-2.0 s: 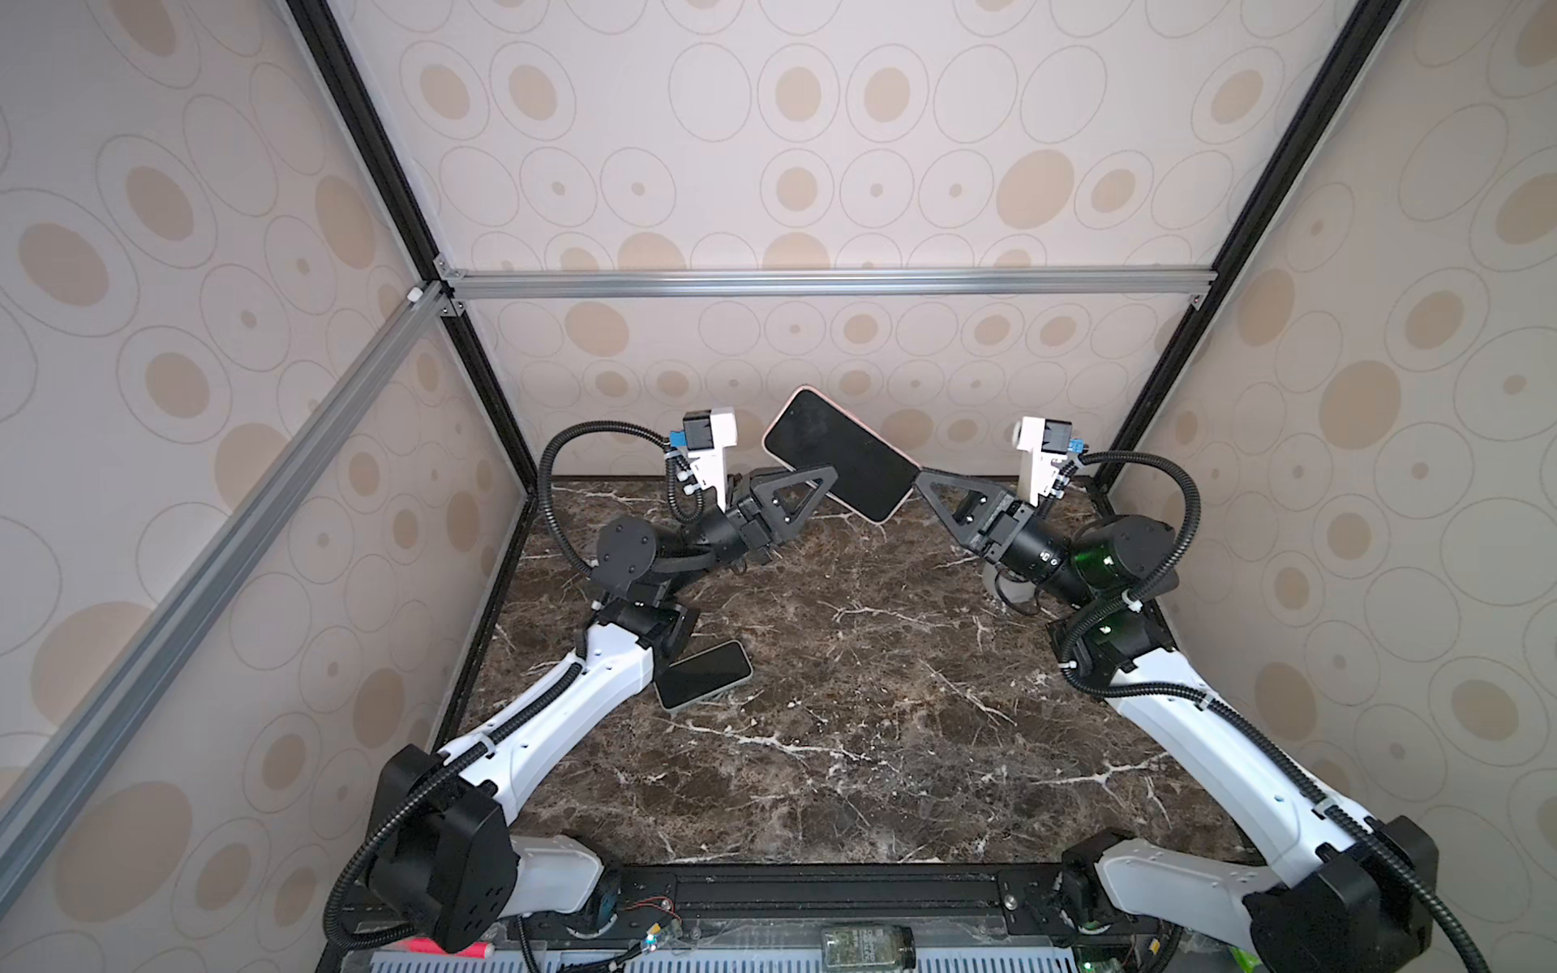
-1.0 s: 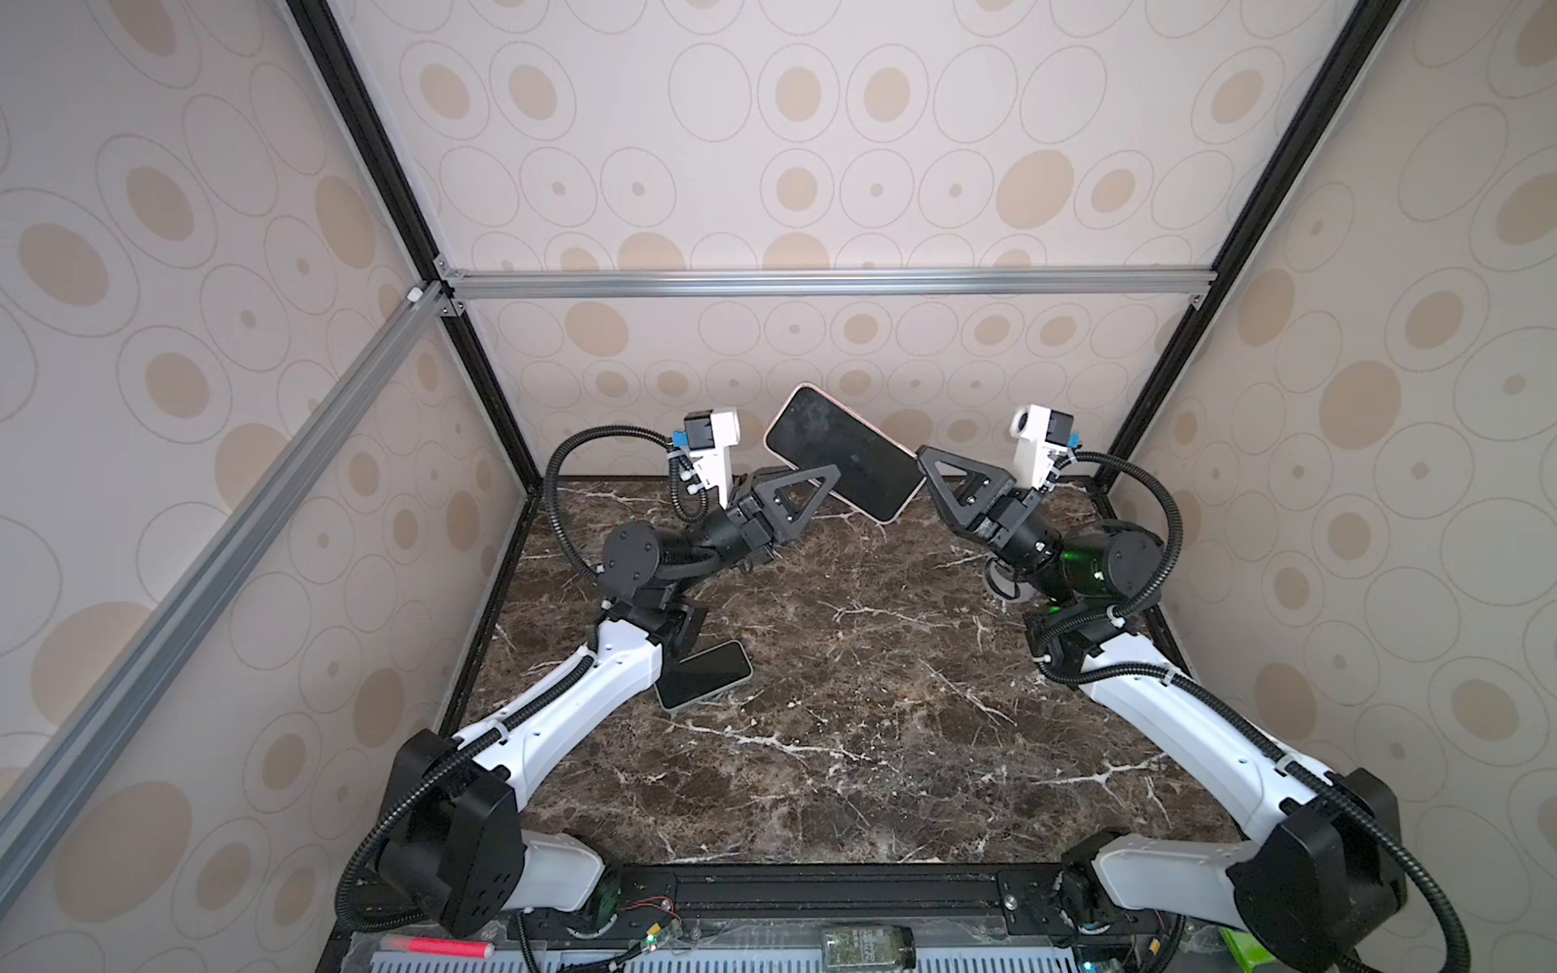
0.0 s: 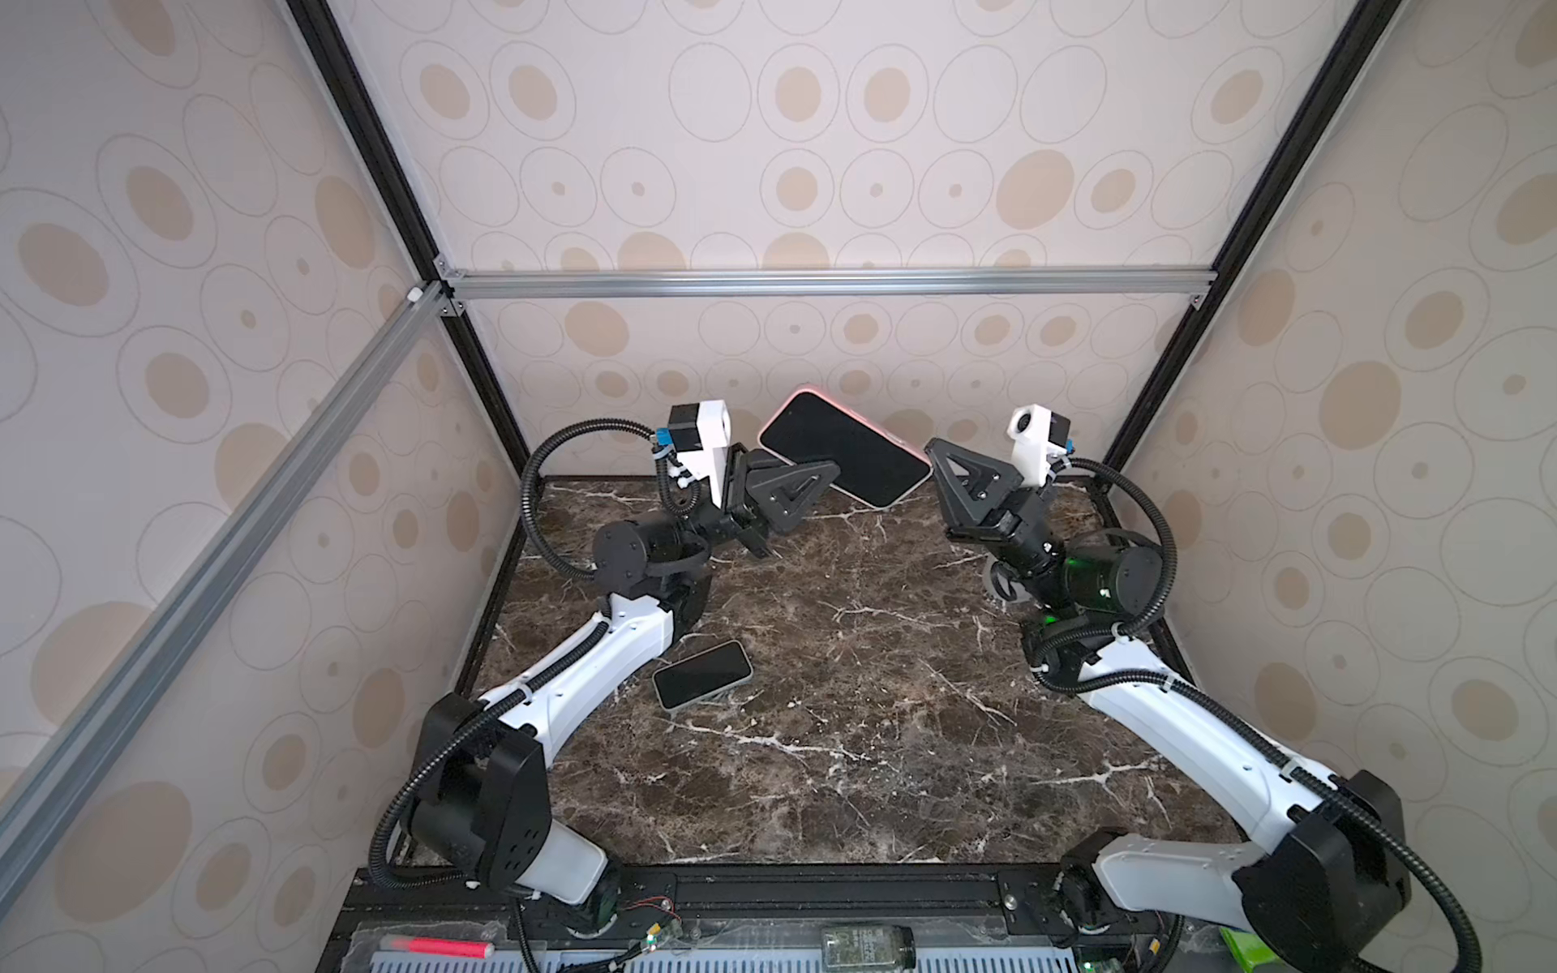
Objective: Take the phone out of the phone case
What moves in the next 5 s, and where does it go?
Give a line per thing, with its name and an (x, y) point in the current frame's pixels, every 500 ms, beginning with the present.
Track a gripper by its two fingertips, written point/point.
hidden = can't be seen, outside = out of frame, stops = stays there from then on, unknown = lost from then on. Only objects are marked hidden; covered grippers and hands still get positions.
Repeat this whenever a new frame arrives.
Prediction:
black phone in pink case: (844, 448) (853, 456) (857, 473) (854, 483) (837, 502) (831, 502) (826, 497) (826, 515) (827, 529) (831, 537) (837, 548)
robot's left gripper: (838, 459)/(838, 467) (843, 467)/(844, 474) (851, 486)/(850, 493) (835, 477)/(835, 482) (824, 508)/(823, 513) (815, 507)/(814, 512) (813, 504)/(814, 508) (814, 519)/(815, 524) (817, 532)/(817, 537) stops
robot's right gripper: (927, 448)/(924, 449) (940, 469)/(937, 467) (935, 501)/(934, 489) (937, 542)/(941, 517) (899, 582)/(901, 547) (890, 593)/(889, 559) (886, 589)/(888, 556) (876, 594)/(876, 561) (862, 593)/(861, 569) (859, 594)/(858, 585) (854, 615)/(853, 605)

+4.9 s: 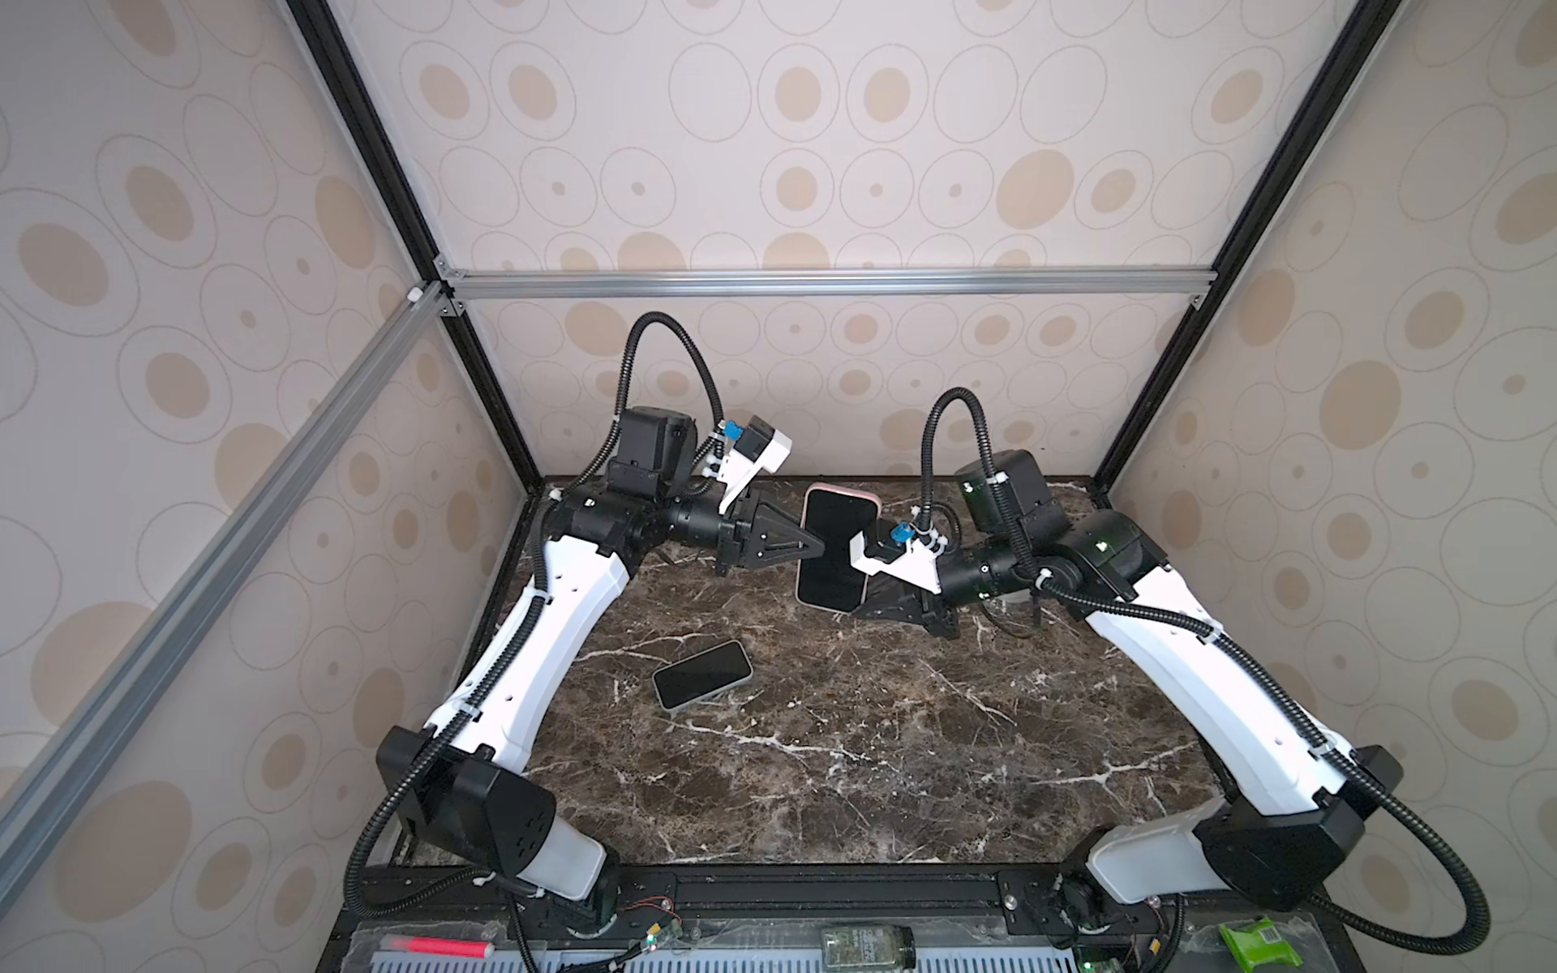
black phone in pink case: (837, 547) (837, 555) (833, 545) (818, 522) (819, 525) (822, 537) (826, 547) stops
robot's left gripper: (822, 538)/(821, 543) (825, 535)/(823, 540) (822, 533)/(823, 535) (804, 509)/(805, 513) (785, 496)/(784, 502) (798, 517)/(796, 523) (810, 543)/(807, 551) (810, 535)/(808, 544) (812, 530)/(810, 538) (816, 527)/(816, 534) (820, 530)/(816, 564)
robot's right gripper: (854, 613)/(854, 604) (846, 623)/(845, 613) (827, 625)/(827, 623) (848, 617)/(860, 597) (884, 543)/(895, 532) (884, 534)/(890, 514) (884, 500)/(884, 478) (882, 521)/(880, 493) (856, 542)/(856, 512) (851, 526)/(852, 521) (855, 534)/(856, 529)

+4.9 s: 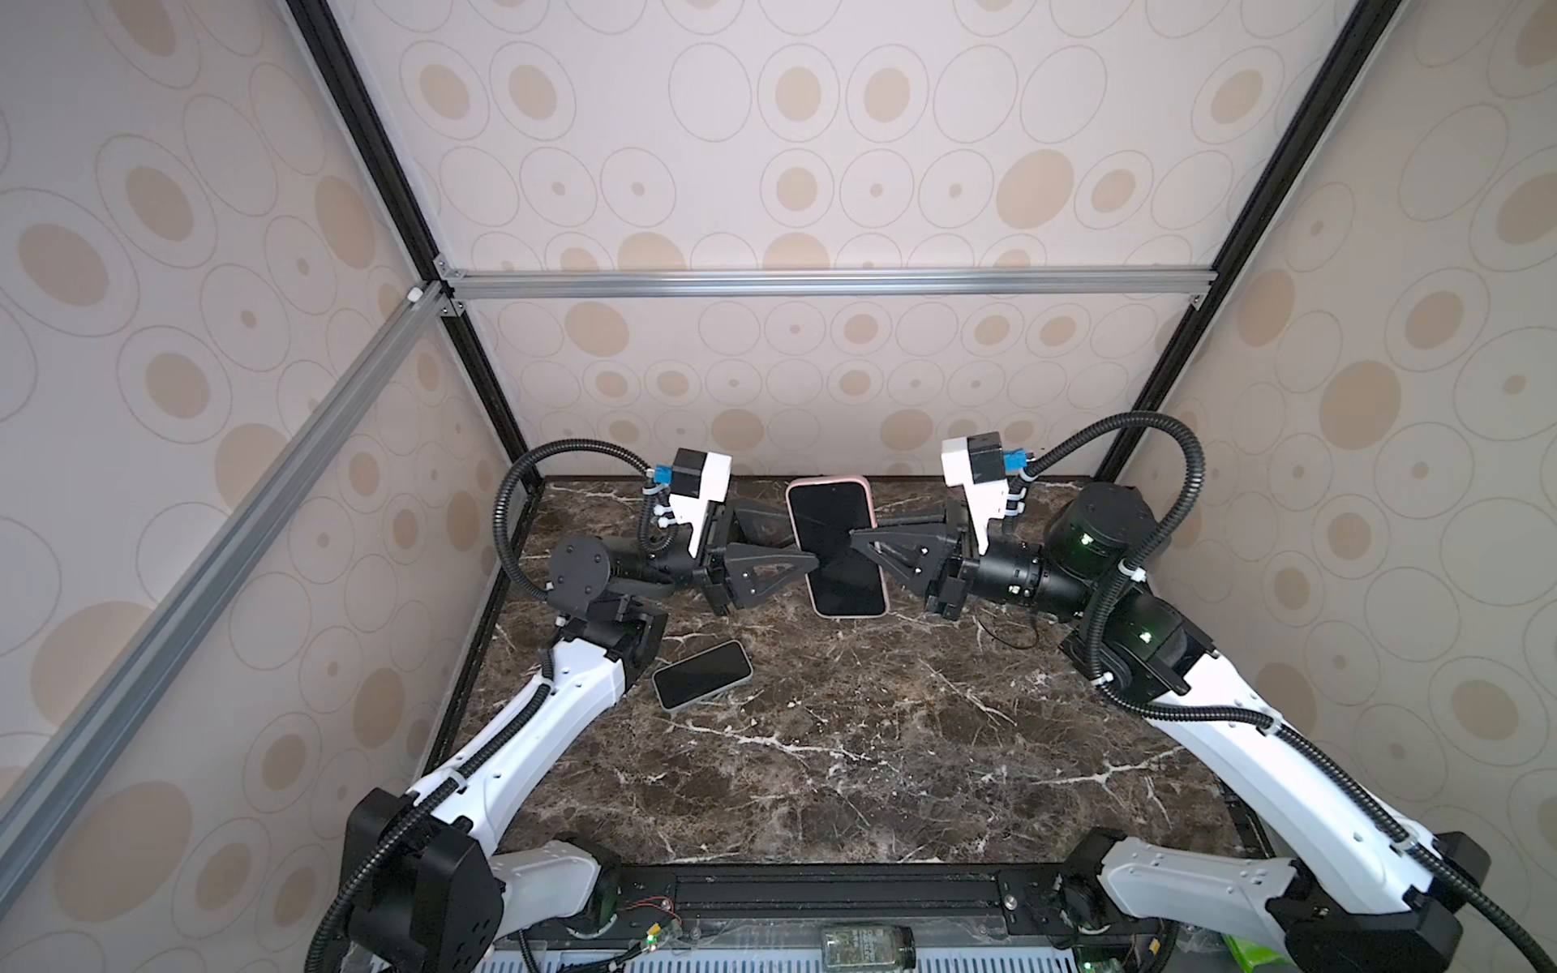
robot's left gripper: (818, 526)/(816, 558) (827, 556)/(823, 578) (829, 565)/(827, 572) (833, 567)/(831, 573) (836, 562)/(834, 569) (840, 549)/(840, 556) (841, 548)/(840, 556) (841, 541)/(841, 549) (838, 518)/(839, 525) (836, 529)/(837, 537) (843, 550)/(842, 558)
robot's right gripper: (855, 534)/(856, 529) (854, 538)/(855, 533) (857, 537)/(860, 515) (857, 507)/(858, 490) (857, 498)/(857, 494) (866, 487)/(864, 484) (865, 487)/(861, 484) (865, 484)/(861, 483) (838, 528)/(835, 527) (917, 517)/(924, 483) (871, 526)/(873, 496)

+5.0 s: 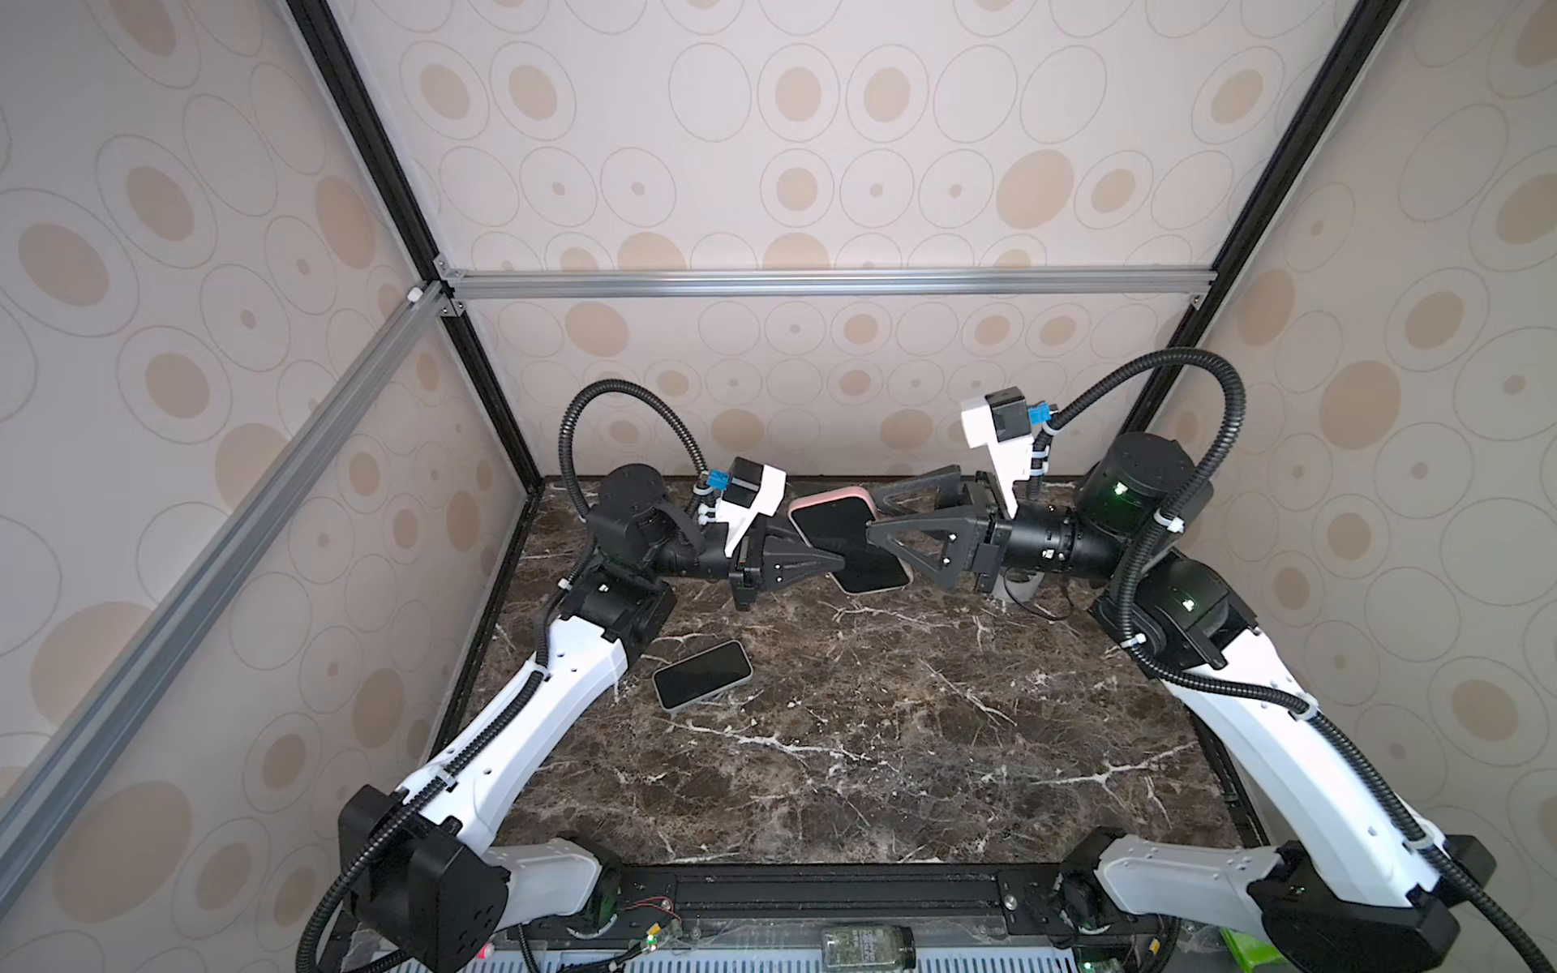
robot's right gripper: (871, 526)/(872, 496) (855, 513)/(851, 500) (852, 511)/(848, 504) (856, 510)/(850, 505) (863, 508)/(859, 506) (869, 504)/(867, 500) (912, 520)/(919, 497) (887, 552)/(885, 529) (880, 556)/(877, 542) (883, 557)/(880, 551) (906, 553)/(909, 532)

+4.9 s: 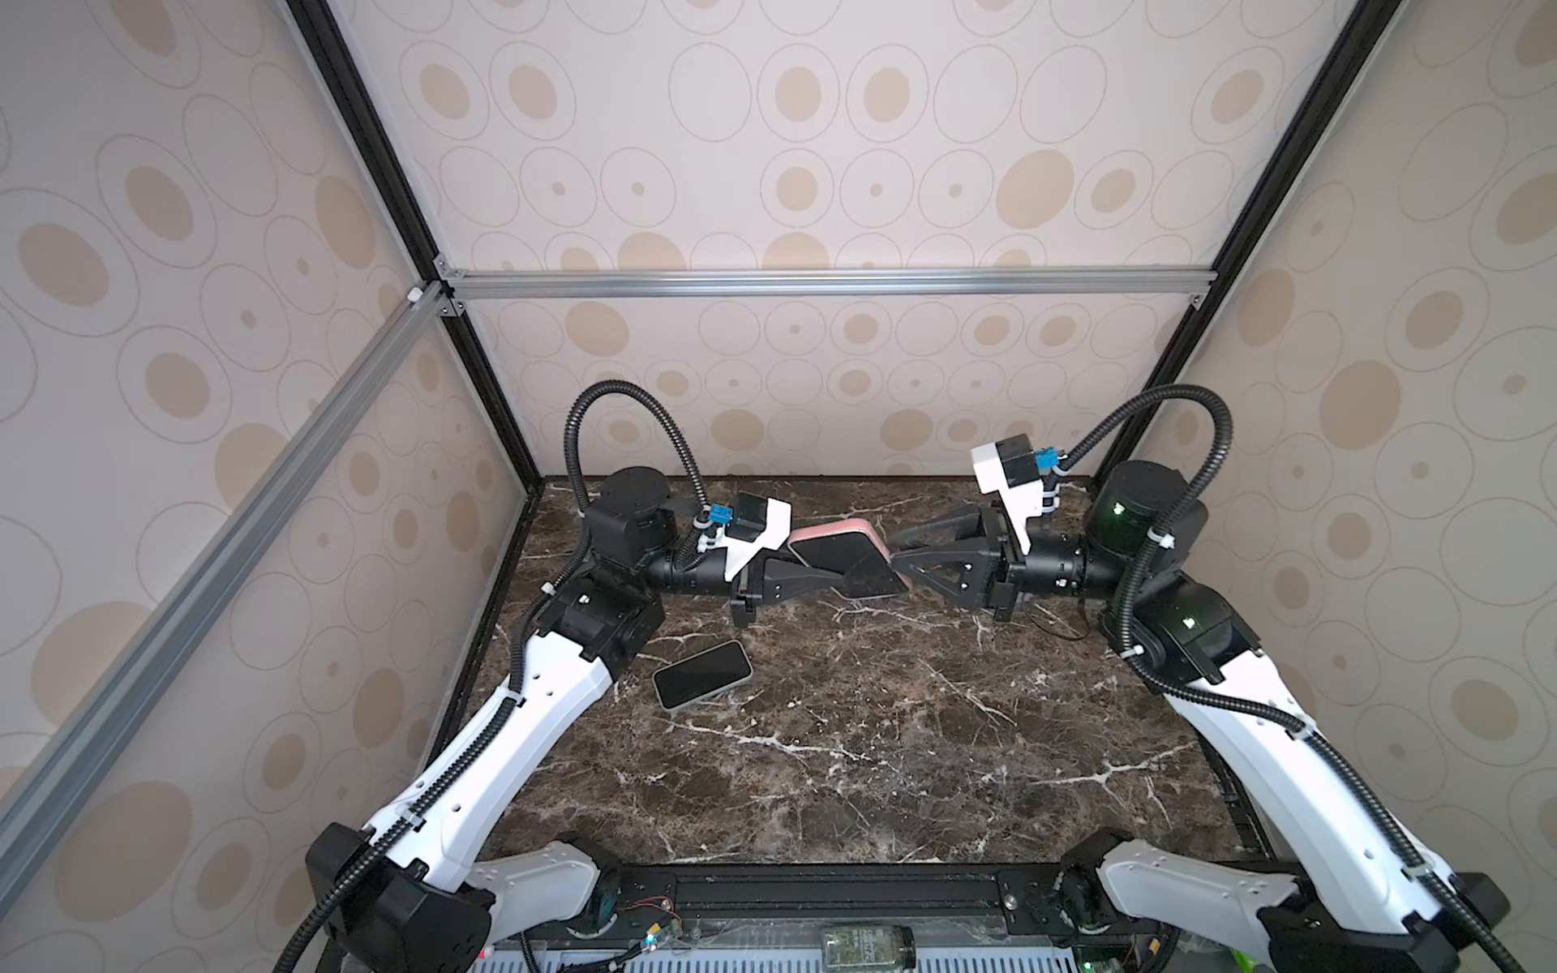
black phone in pink case: (847, 559) (839, 528) (847, 524) (849, 525) (861, 543) (858, 538) (852, 525) (862, 538) (865, 538) (862, 526) (862, 523)
robot's left gripper: (842, 569)/(842, 578) (832, 539)/(835, 547) (842, 536)/(846, 544) (842, 540)/(846, 547) (854, 558)/(857, 566) (841, 539)/(845, 546) (844, 541)/(848, 548) (846, 541)/(850, 548) (855, 553)/(858, 560) (852, 540)/(856, 546) (854, 540)/(857, 547)
robot's right gripper: (894, 557)/(894, 538) (902, 554)/(915, 530) (883, 529)/(901, 510) (889, 519)/(905, 504) (902, 508)/(917, 496) (905, 530)/(920, 516) (886, 525)/(898, 514) stops

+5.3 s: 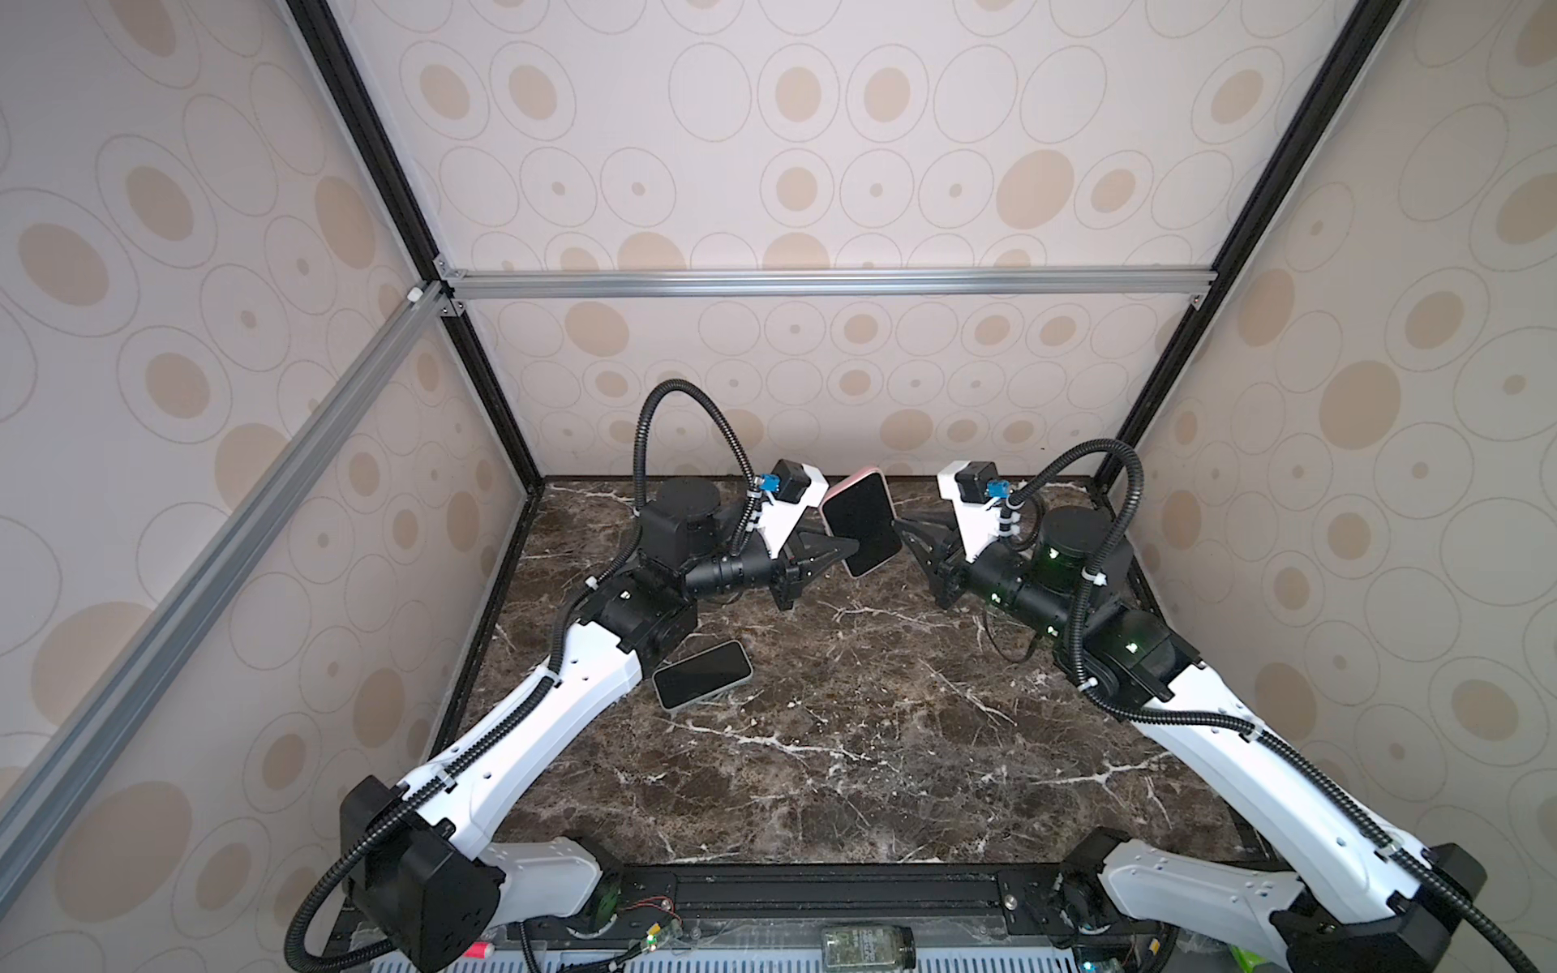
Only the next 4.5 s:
black phone in pink case: (861, 521) (879, 554) (880, 565) (853, 542) (842, 544) (839, 561) stops
robot's left gripper: (855, 541)/(859, 548) (856, 548)/(859, 554) (877, 588)/(879, 596) (836, 552)/(837, 557) (838, 560)/(838, 567) (834, 575)/(834, 584) stops
robot's right gripper: (898, 520)/(906, 514) (900, 525)/(908, 519) (910, 513)/(920, 508) (918, 535)/(939, 516) (899, 543)/(907, 527) (895, 553)/(894, 532) (882, 573)/(875, 548) (865, 575)/(861, 563) stops

